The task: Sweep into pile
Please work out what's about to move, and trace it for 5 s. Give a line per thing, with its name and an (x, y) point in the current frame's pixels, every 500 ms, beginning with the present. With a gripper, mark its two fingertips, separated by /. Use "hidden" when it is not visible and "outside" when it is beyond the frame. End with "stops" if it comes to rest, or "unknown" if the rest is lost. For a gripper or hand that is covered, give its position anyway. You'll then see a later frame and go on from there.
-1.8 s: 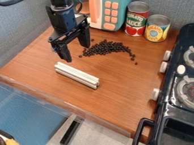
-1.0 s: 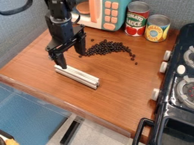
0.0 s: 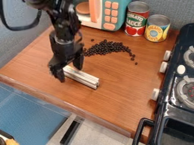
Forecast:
silver aluminum bar: (77, 75) (76, 77) (80, 66) (95, 52) (115, 43) (128, 42) (135, 43) (140, 44) (142, 46) (142, 48) (139, 48)
black robot gripper: (62, 82)/(80, 70) (67, 81)/(77, 73) (73, 70)/(82, 62) (88, 55)/(98, 49) (107, 44)/(117, 41) (120, 42)/(130, 39) (128, 43)/(138, 40) (134, 45)/(143, 41) (136, 46)/(145, 42) (136, 48)/(145, 44) (133, 49)/(142, 45)

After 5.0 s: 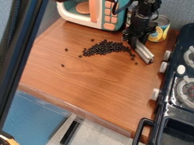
silver aluminum bar: (139, 48) (129, 49) (121, 49) (114, 48) (102, 49) (93, 50) (84, 51) (78, 52) (72, 53) (84, 42) (98, 42)
pile of dark coffee beans: (106, 49) (105, 49) (104, 49) (101, 50) (92, 52) (85, 55) (77, 57) (70, 58) (65, 59) stops
black robot gripper: (133, 49)/(142, 45) (123, 49)/(132, 46) (114, 50)/(124, 46) (107, 49)/(117, 46) (95, 50)/(105, 47) (86, 51)/(96, 48) (78, 53)/(87, 49) (71, 54)/(81, 50) (66, 55)/(75, 51) (78, 46)/(87, 41) (91, 45)/(101, 41)

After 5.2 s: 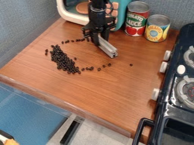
silver aluminum bar: (103, 43) (114, 44) (117, 43) (113, 42) (109, 41) (109, 42) (102, 41) (90, 41) (79, 44) (70, 48) (70, 48)
black robot gripper: (97, 46)/(106, 42) (108, 46)/(117, 42) (110, 45)/(120, 41) (106, 44)/(116, 40) (102, 43)/(112, 39) (102, 44)/(112, 40) (96, 43)/(105, 39) (84, 43)/(93, 39) (72, 47)/(81, 42) (64, 52)/(73, 47) (64, 51)/(73, 46)

